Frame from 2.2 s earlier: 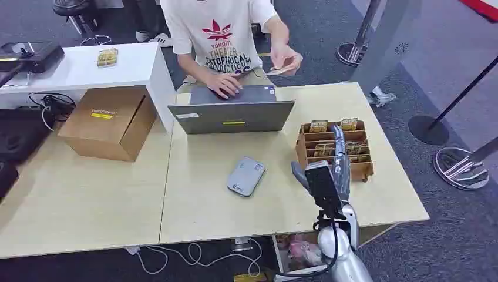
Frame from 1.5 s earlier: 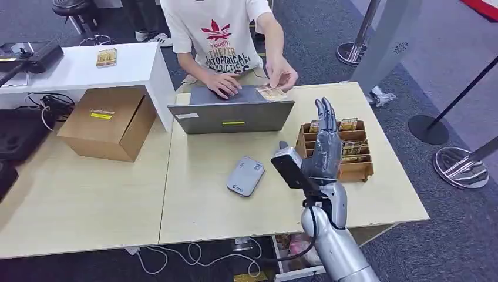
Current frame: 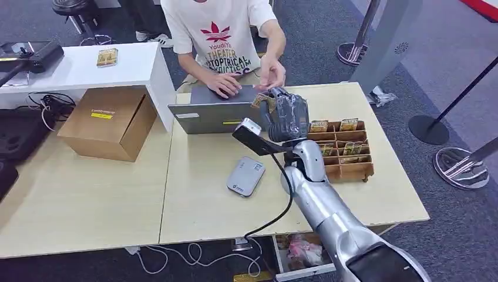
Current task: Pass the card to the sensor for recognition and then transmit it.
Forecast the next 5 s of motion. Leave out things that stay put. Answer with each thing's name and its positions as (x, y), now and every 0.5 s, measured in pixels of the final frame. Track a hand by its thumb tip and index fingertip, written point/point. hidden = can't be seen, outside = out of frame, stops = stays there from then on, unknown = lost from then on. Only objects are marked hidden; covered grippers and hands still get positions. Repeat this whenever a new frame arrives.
yellow printed card: (265, 101) (260, 110) (248, 134) (243, 158) (246, 174) (241, 183) (237, 191) (237, 194) (242, 192) (253, 188) (262, 186)
gray card reader: (246, 176) (246, 176) (246, 176) (246, 176) (246, 176) (246, 176) (247, 176) (247, 176) (250, 176) (260, 172) (270, 168)
robot hand: (263, 104)/(269, 92) (260, 112)/(264, 99) (250, 135)/(252, 119) (244, 156)/(246, 141) (247, 169)/(249, 154) (242, 178)/(244, 163) (237, 186)/(237, 169) (238, 189)/(237, 172) (243, 186)/(244, 169) (254, 182)/(255, 166) (262, 180)/(263, 165)
human hand on the right: (262, 85)/(269, 87) (285, 86)/(291, 92) (296, 99)/(303, 103) stops

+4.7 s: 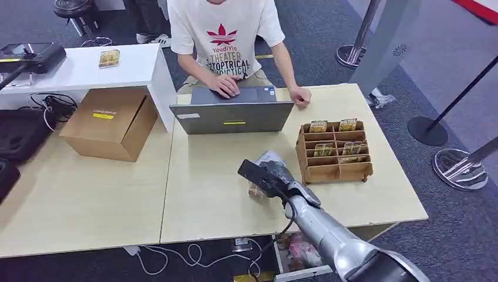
yellow printed card: (258, 186) (264, 185) (264, 189) (256, 190) (242, 177) (232, 154) (224, 134) (225, 117) (232, 100) (239, 84) (243, 76)
robot hand: (258, 181)/(259, 165) (264, 180)/(265, 164) (264, 183)/(266, 166) (257, 183)/(259, 166) (243, 171)/(246, 155) (235, 151)/(236, 135) (229, 131)/(230, 115) (230, 114)/(232, 98) (236, 100)/(239, 85) (241, 87)/(246, 72) (243, 82)/(251, 62)
human hand on the right: (296, 101)/(303, 104) (296, 101)/(303, 104) (296, 100)/(303, 103) (296, 100)/(303, 103) (296, 100)/(303, 102) (296, 100)/(303, 102) (288, 90)/(294, 93) (271, 75)/(275, 80) (260, 72)/(263, 79) (248, 70)/(251, 78) (243, 68)/(247, 76)

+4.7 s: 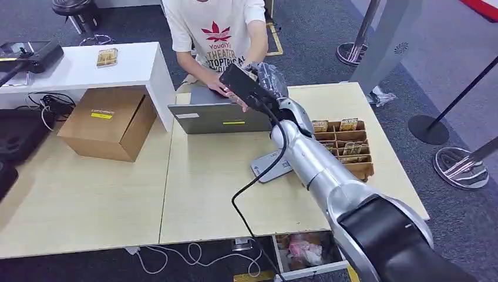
yellow printed card: (242, 78) (243, 75) (247, 69) (286, 83) (311, 97) (312, 99) (310, 100) stops
robot hand: (244, 81)/(249, 67) (243, 82)/(252, 59) (244, 83)/(255, 55) (249, 83)/(258, 54) (256, 86)/(264, 51) (265, 92)/(273, 48) (277, 104)/(283, 56) (301, 120)/(302, 75) (301, 122)/(301, 78) (299, 124)/(300, 80) (297, 124)/(296, 83)
human hand on the right: (244, 69)/(247, 77) (243, 67)/(248, 76) (242, 63)/(249, 73) (280, 81)/(288, 87) (305, 96)/(314, 98) (305, 97)/(313, 98) (303, 98)/(313, 99) (303, 100)/(313, 100) (303, 100)/(312, 100) (300, 97)/(311, 99) (300, 97)/(311, 98)

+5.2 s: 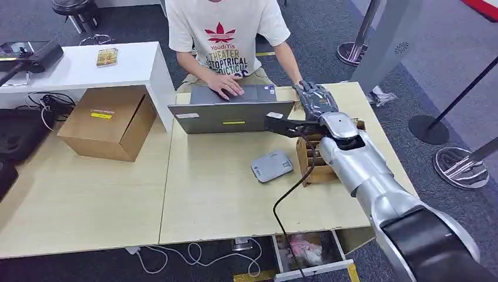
robot hand: (297, 125)/(295, 86) (301, 127)/(299, 93) (305, 128)/(304, 98) (311, 127)/(310, 98) (315, 125)/(313, 98) (314, 123)/(311, 95) (313, 122)/(308, 93) (314, 122)/(309, 93) (315, 122)/(311, 97) (316, 122)/(313, 99) (317, 122)/(315, 101)
human hand on the left: (241, 79)/(243, 93) (237, 75)/(237, 84) (217, 79)/(214, 85) (191, 89)/(186, 95) stops

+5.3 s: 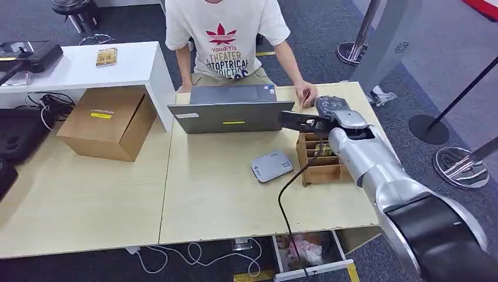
robot hand: (317, 122)/(317, 102) (318, 122)/(317, 104) (323, 123)/(323, 108) (324, 124)/(324, 111) (325, 125)/(325, 111) (329, 124)/(329, 110) (336, 124)/(335, 109) (338, 125)/(337, 109) (336, 123)/(335, 108) (331, 119)/(329, 100) (330, 117)/(328, 96)

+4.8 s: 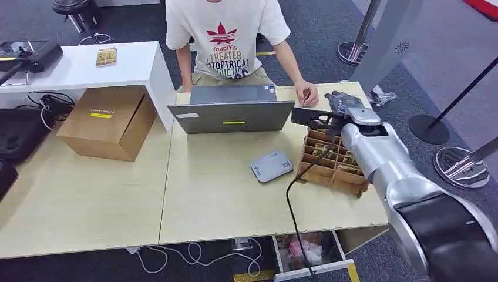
robot hand: (328, 117)/(326, 95) (332, 117)/(330, 99) (335, 118)/(335, 102) (339, 120)/(338, 106) (341, 121)/(341, 108) (342, 120)/(340, 102) (341, 119)/(339, 99) (341, 119)/(339, 104) (341, 120)/(340, 108) (340, 118)/(339, 108) (339, 115)/(338, 104)
human hand on the right: (300, 100)/(307, 99) (300, 100)/(307, 99) (300, 100)/(307, 99) (300, 100)/(307, 99) (300, 100)/(307, 99) (300, 100)/(307, 100) (292, 117)/(302, 114) (290, 134)/(302, 133) (291, 135)/(303, 137) (292, 133)/(303, 136) (292, 130)/(302, 133)

